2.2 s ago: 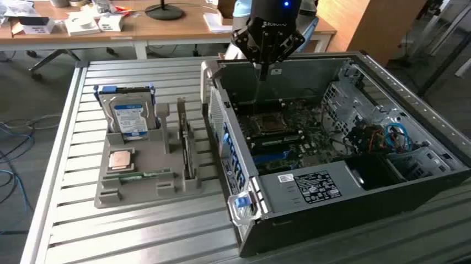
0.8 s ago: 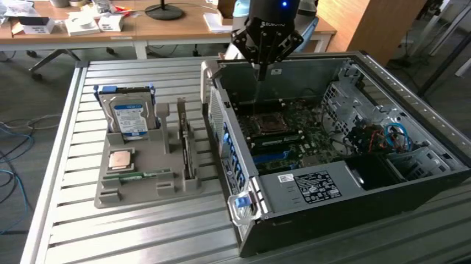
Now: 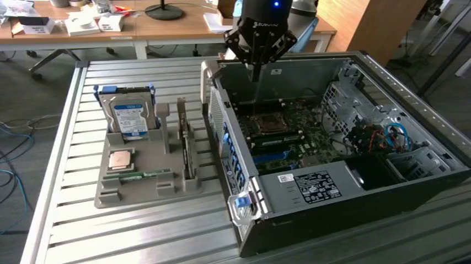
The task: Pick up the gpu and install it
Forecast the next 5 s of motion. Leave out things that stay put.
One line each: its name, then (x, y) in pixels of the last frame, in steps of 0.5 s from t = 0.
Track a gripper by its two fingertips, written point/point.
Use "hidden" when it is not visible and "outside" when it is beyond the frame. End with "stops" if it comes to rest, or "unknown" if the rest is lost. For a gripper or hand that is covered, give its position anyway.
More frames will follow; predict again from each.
gripper: (253, 76)/(253, 76) (248, 77)/(248, 77) (243, 77)/(243, 77) (238, 78)/(238, 78) (234, 79)/(233, 79) (229, 79)/(229, 79) (224, 80)/(224, 80) (220, 81)/(219, 81) (216, 81)/(216, 81) (213, 81)/(213, 81) (209, 82)/(209, 82)

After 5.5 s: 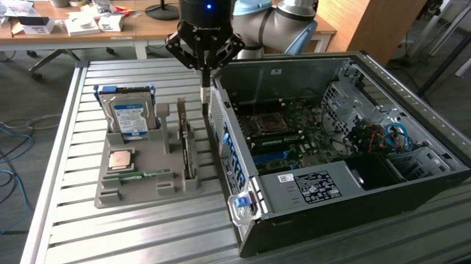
gripper: (204, 83)/(204, 83) (199, 83)/(198, 83) (192, 84)/(191, 84) (186, 85)/(185, 85) (180, 86)/(180, 86) (177, 87)/(176, 87) (177, 87)/(176, 87) (177, 89)/(177, 89) (177, 92)/(177, 92) stops

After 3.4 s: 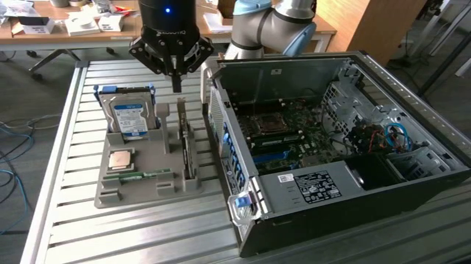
gripper: (177, 88)/(176, 88) (177, 91)/(177, 91) (178, 94)/(178, 94) (178, 94)/(178, 94) (178, 94)/(178, 94) (178, 94)/(178, 94) (182, 94)/(174, 95) (187, 94)/(168, 95) (189, 94)/(167, 95) (189, 98)/(167, 99) (189, 102)/(168, 103)

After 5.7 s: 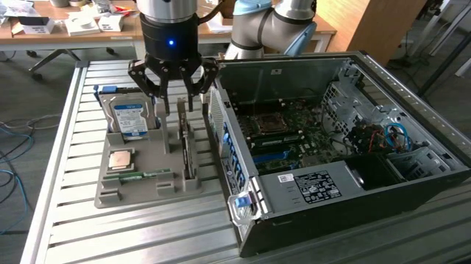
gripper: (189, 107)/(169, 108) (189, 110)/(169, 112) (189, 114)/(169, 115) (190, 117)/(170, 118) (190, 120)/(170, 121) (190, 123)/(171, 124) (190, 126)/(171, 128) (190, 127)/(172, 129) (194, 127)/(175, 129) (194, 130)/(175, 132) (195, 132)/(176, 133)

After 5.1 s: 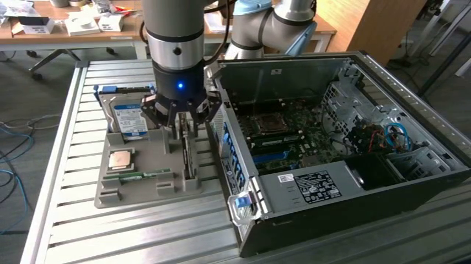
gripper: (195, 132)/(176, 134) (195, 135)/(176, 137) (195, 138)/(176, 139) (195, 141)/(177, 142) (195, 143)/(177, 145) (195, 145)/(177, 146) stops

